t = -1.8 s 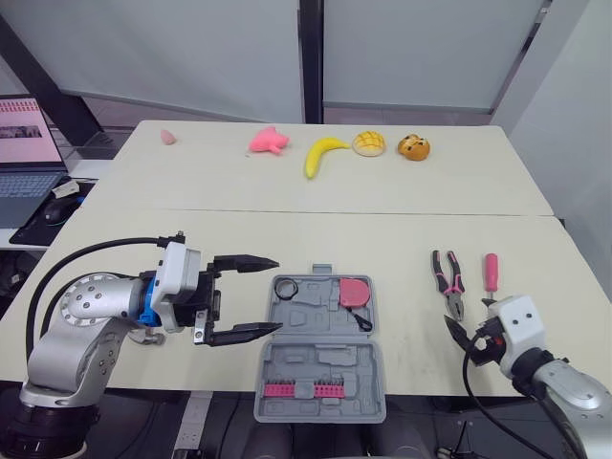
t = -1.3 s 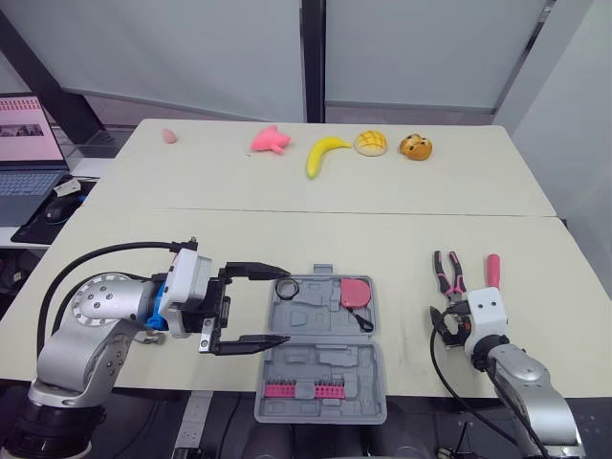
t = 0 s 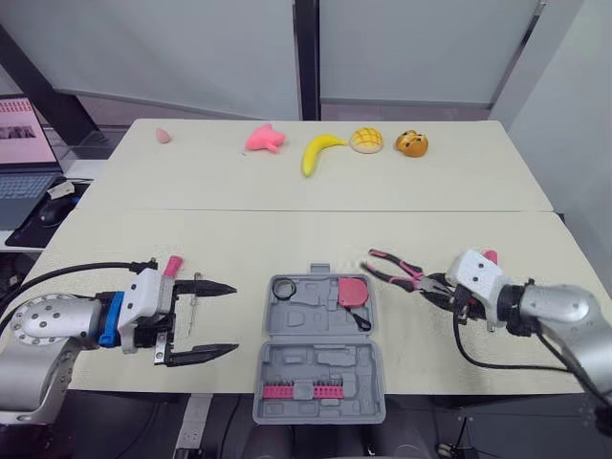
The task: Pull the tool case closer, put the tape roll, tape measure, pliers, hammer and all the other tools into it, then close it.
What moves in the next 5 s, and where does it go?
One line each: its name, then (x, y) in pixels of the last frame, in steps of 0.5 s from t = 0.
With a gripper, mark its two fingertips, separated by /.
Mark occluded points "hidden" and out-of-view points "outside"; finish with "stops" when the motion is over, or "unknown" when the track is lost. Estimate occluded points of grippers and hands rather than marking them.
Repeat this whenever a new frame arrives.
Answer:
pink and black pliers: (403, 273) (365, 291) (327, 308) (308, 315) stops
left gripper: (237, 291)/(239, 345) (234, 295)/(235, 348) (231, 299)/(232, 352) (229, 299)/(231, 352) (233, 298)/(234, 351) (236, 297)/(237, 349) (236, 297)/(238, 349) (230, 299)/(234, 349) (228, 311)/(233, 347) (248, 333)/(249, 343) (262, 339)/(262, 343)
right gripper: (419, 291)/(425, 278) (383, 302)/(387, 292) (347, 314)/(349, 305) (328, 318)/(329, 311) (321, 321)/(322, 309) (313, 323)/(315, 308) (300, 325)/(298, 308) (304, 314)/(302, 302) (332, 307)/(331, 301) (377, 328)/(378, 324) (375, 335)/(377, 331)

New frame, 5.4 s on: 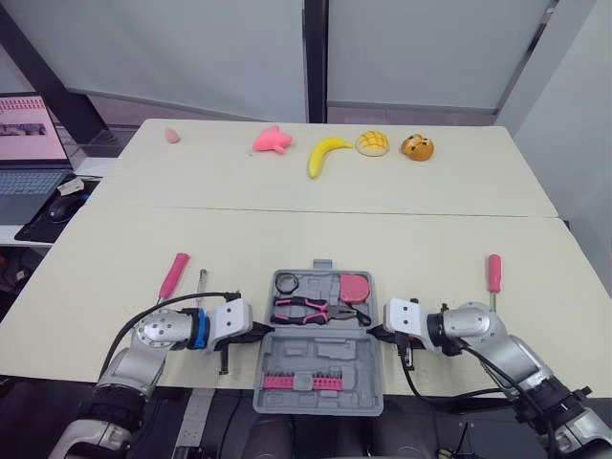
pink and black pliers: (311, 311) (318, 295) (318, 288) stops
gray tool case: (320, 342) (325, 324) (326, 317) stops
left gripper: (274, 329)/(272, 333) (281, 308)/(279, 312) (283, 302)/(280, 306) (251, 299)/(251, 304) (197, 299)/(202, 305) (144, 298)/(153, 306) (68, 335)/(98, 347) (58, 347)/(97, 361) (70, 350)/(111, 363) (102, 342)/(149, 347) (172, 293)/(206, 284)
right gripper: (366, 333)/(368, 329) (369, 317)/(371, 314) (369, 311)/(371, 308) (396, 308)/(398, 304) (440, 307)/(442, 303) (484, 306)/(487, 302) (518, 332)/(531, 314) (503, 341)/(523, 303) (410, 301)/(415, 251) (365, 295)/(364, 243) (366, 303)/(363, 252)

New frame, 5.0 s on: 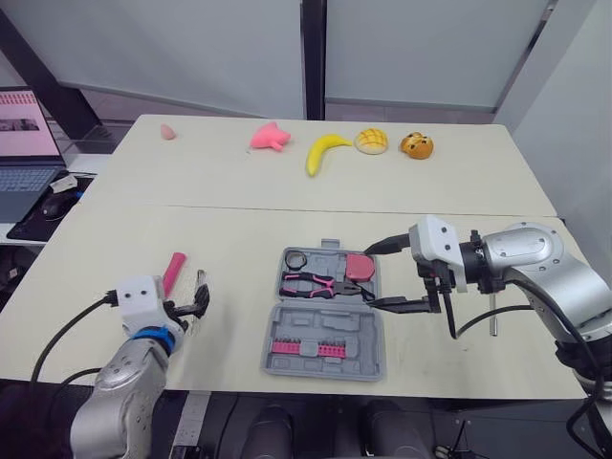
clear tester screwdriver: (196, 300) (198, 300) (213, 306) (231, 312) (229, 319) (234, 318) (236, 317) (236, 317) (234, 322) stops
left gripper: (172, 293)/(206, 284) (187, 293)/(210, 287) (208, 297)/(223, 293) (231, 300)/(239, 299) (229, 307)/(237, 306) (238, 306)/(246, 306) (209, 303)/(242, 304) (187, 271)/(206, 291) (224, 281)/(206, 309) (227, 294)/(219, 312) (230, 308)/(232, 314)
right gripper: (366, 303)/(363, 252) (365, 306)/(363, 255) (367, 308)/(364, 256) (369, 309)/(366, 258) (370, 312)/(366, 261) (370, 314)/(366, 263) (371, 314)/(367, 263) (366, 321)/(365, 267) (361, 331)/(362, 277) (361, 334)/(362, 280) (361, 337)/(362, 283)

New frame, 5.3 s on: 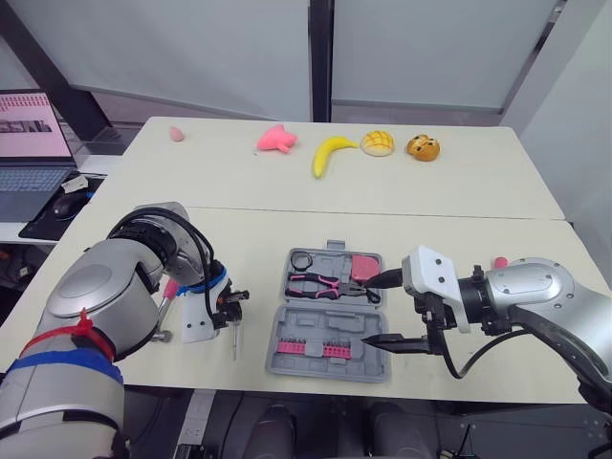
clear tester screwdriver: (236, 326) (226, 314) (228, 305) (239, 293) (226, 297) (220, 295) (221, 294) stops
left gripper: (232, 316)/(240, 316) (225, 315)/(232, 313) (232, 303)/(229, 306) (243, 288)/(238, 294) (234, 294)/(231, 301) (221, 293)/(225, 299) (216, 295)/(227, 299) (213, 298)/(231, 301) (209, 302)/(234, 303) (211, 296)/(241, 298) (217, 291)/(247, 294)
right gripper: (361, 339)/(362, 285) (357, 339)/(359, 286) (351, 339)/(353, 287) (344, 337)/(347, 287) (339, 335)/(342, 285) (334, 334)/(338, 284) (331, 332)/(336, 283) (329, 330)/(334, 281) stops

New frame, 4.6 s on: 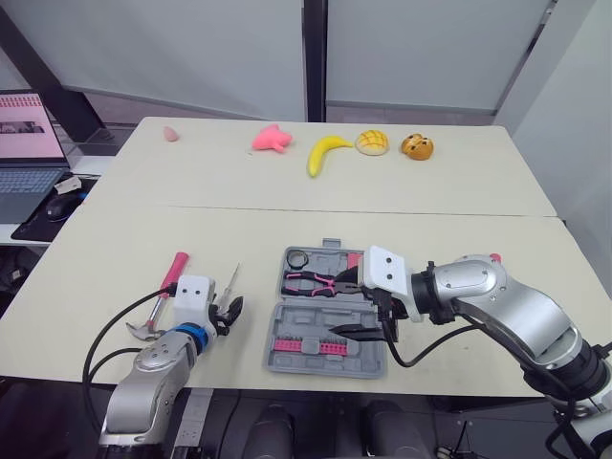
clear tester screwdriver: (225, 294) (225, 294) (223, 295) (220, 296) (250, 300) (295, 308) (312, 313) stops
left gripper: (211, 295)/(242, 296) (219, 291)/(248, 294) (220, 292)/(237, 294) (218, 293)/(225, 294) (249, 297)/(253, 303) (286, 304)/(287, 313) (304, 309)/(305, 317) (315, 310)/(315, 317) (318, 310)/(318, 318) (322, 302)/(322, 326) (315, 300)/(313, 321)
right gripper: (328, 329)/(333, 280) (329, 327)/(333, 278) (331, 327)/(334, 278) (333, 323)/(338, 275) (351, 321)/(360, 274) (365, 325)/(374, 279) (367, 328)/(377, 282) stops

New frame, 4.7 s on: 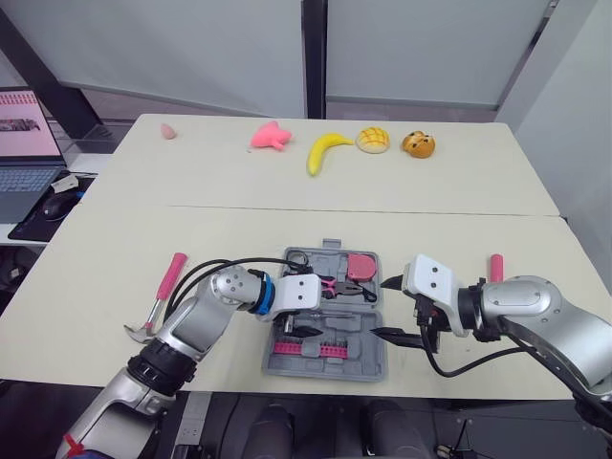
left gripper: (323, 296)/(323, 332) (309, 303)/(307, 315) (312, 310)/(311, 316) (258, 291)/(258, 296) (192, 268)/(193, 272) (86, 324)/(117, 339) (70, 336)/(105, 354) (67, 344)/(106, 355) (85, 333)/(126, 336) (122, 304)/(156, 304) (147, 300)/(166, 300)
right gripper: (370, 331)/(380, 285) (369, 329)/(380, 284) (369, 329)/(380, 283) (391, 314)/(405, 272) (419, 296)/(439, 257) (489, 326)/(511, 291) (511, 340)/(534, 306) (444, 309)/(457, 266) (384, 302)/(386, 251) (372, 308)/(371, 255) (373, 312)/(372, 259)

